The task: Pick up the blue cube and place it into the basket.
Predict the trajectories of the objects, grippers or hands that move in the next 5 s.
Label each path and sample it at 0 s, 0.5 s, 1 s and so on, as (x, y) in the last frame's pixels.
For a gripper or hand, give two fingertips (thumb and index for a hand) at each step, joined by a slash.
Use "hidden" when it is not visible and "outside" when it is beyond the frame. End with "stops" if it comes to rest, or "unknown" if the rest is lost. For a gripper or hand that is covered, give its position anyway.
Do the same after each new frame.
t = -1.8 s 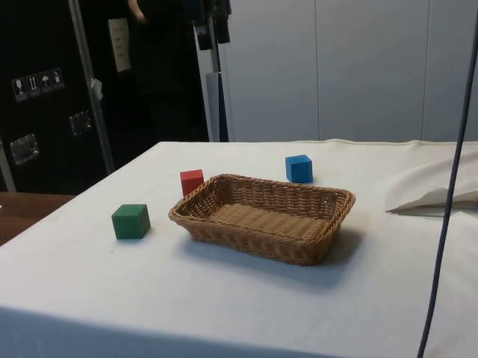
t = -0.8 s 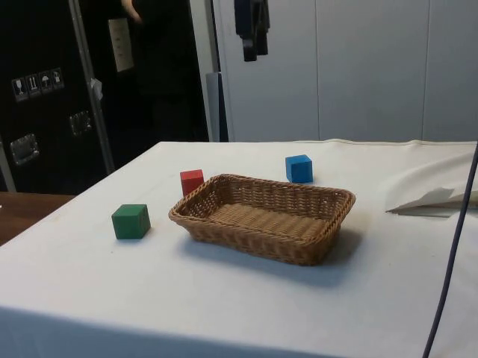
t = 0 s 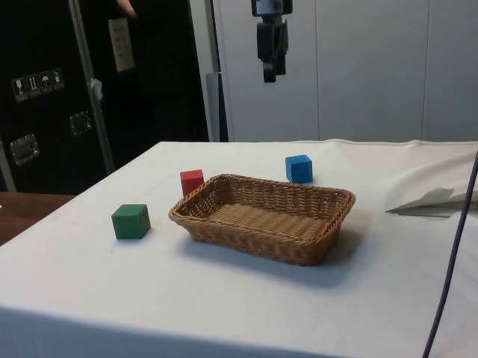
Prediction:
black two-finger gripper: (270, 81)/(280, 74) (281, 94)/(290, 85) (291, 103)/(299, 93) (299, 111)/(304, 100) (301, 121)/(302, 110) (303, 132)/(300, 120) (305, 141)/(299, 128) (306, 151)/(298, 137) (307, 163)/(297, 149) (307, 171)/(297, 156) (305, 173)/(297, 161)

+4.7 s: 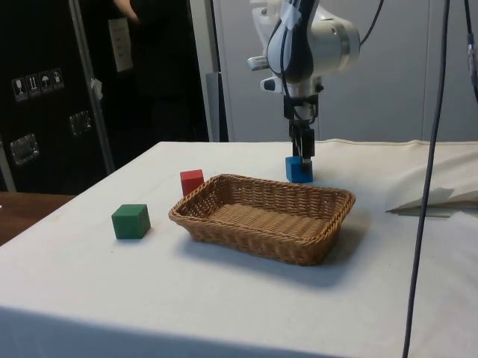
blue cube: (299, 169) (297, 168) (292, 158) (287, 148) (282, 139) (274, 134) (267, 131) (260, 129) (254, 127) (247, 124) (247, 133)
black two-finger gripper: (306, 172)/(297, 158) (304, 173)/(297, 163) (298, 163)/(293, 154) (292, 153)/(289, 145) (286, 144)/(285, 136) (277, 139)/(278, 132) (270, 136)/(272, 130) (263, 134)/(267, 128) (256, 132)/(261, 125) (249, 130)/(254, 123) (249, 139)/(254, 131)
human hand on the right: outside outside outside outside outside (182, 88)/(186, 94) (188, 89)/(192, 94) (193, 90)/(197, 95) (196, 91)/(199, 95) (198, 91)/(201, 95) (187, 83)/(189, 89)

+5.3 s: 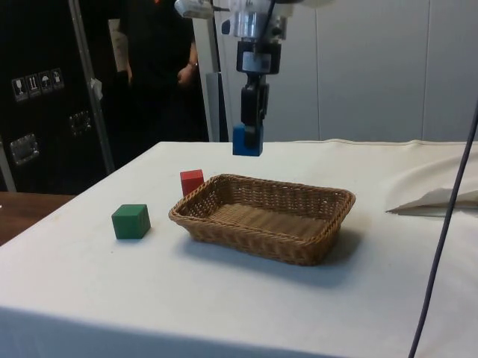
blue cube: (248, 140) (252, 160) (255, 171) (256, 183) (256, 197) (256, 206) stops
black two-finger gripper: (250, 146)/(255, 137) (255, 167)/(258, 157) (259, 178)/(261, 167) (260, 191)/(262, 178) (259, 204)/(261, 191) (259, 214)/(261, 200) (257, 215)/(259, 200) (253, 200)/(258, 183) (249, 185)/(257, 167) (244, 164)/(255, 146) (236, 135)/(249, 120)
human hand on the right: (178, 77)/(179, 84) (171, 85)/(177, 93) (178, 84)/(184, 91) stops

